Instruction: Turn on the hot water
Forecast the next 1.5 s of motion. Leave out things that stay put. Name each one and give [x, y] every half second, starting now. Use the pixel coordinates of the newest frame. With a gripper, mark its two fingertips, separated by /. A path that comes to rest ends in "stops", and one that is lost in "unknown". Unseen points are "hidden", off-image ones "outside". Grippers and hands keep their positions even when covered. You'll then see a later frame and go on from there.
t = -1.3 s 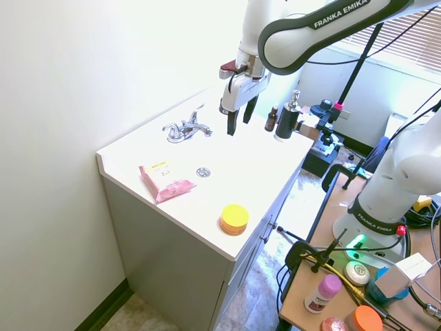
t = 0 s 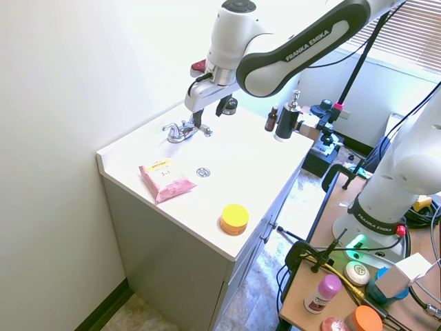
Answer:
robot gripper: [198, 128]/[218, 116] [168, 122]/[190, 111] [166, 128]/[186, 116] [176, 129]/[196, 117]

